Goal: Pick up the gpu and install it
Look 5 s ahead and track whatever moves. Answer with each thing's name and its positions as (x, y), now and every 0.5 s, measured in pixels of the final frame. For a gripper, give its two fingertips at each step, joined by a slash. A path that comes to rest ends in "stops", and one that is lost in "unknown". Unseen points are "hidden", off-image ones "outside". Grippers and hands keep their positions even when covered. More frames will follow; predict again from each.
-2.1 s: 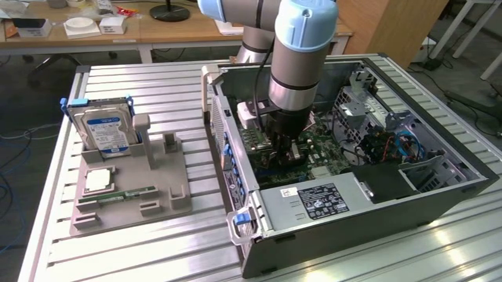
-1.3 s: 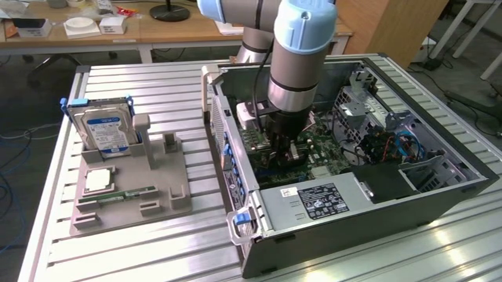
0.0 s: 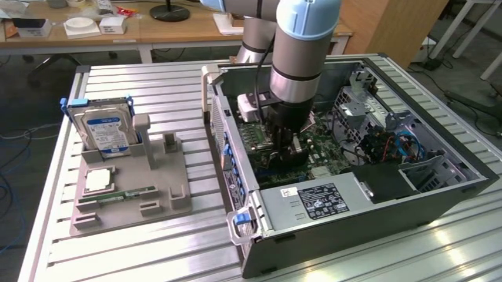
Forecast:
gripper: (276, 155)/(280, 163) (278, 151)/(282, 159) (279, 147)/(284, 155) (280, 146)/(284, 155) (280, 144)/(285, 153) (282, 148)/(283, 150) (283, 149)/(283, 149) (283, 149)/(283, 149) (283, 149)/(283, 149) (282, 149)/(282, 149) (275, 150)/(275, 150)

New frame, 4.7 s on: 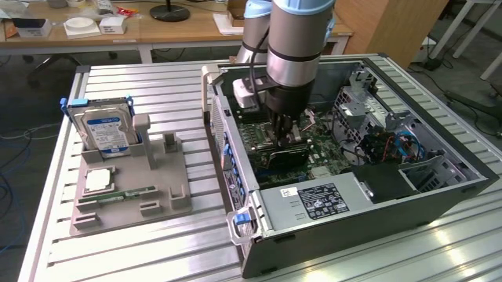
gripper: (279, 149)/(279, 149) (274, 150)/(274, 150) (269, 152)/(269, 152) (261, 154)/(261, 154) (258, 153)/(258, 153) (256, 152)/(256, 152) (256, 150)/(256, 150) (253, 149)/(253, 149) (252, 147)/(252, 147) (250, 144)/(250, 144) (245, 143)/(245, 143)

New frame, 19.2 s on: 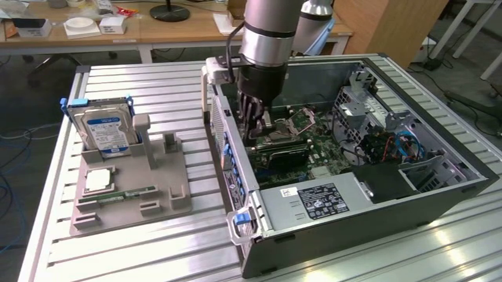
gripper: (249, 146)/(249, 146) (248, 149)/(248, 149) (249, 151)/(249, 151) (249, 154)/(249, 154) (249, 155)/(249, 155) (249, 156)/(249, 156) (249, 157)/(249, 157) (248, 158)/(248, 158) (248, 159)/(248, 159) stops

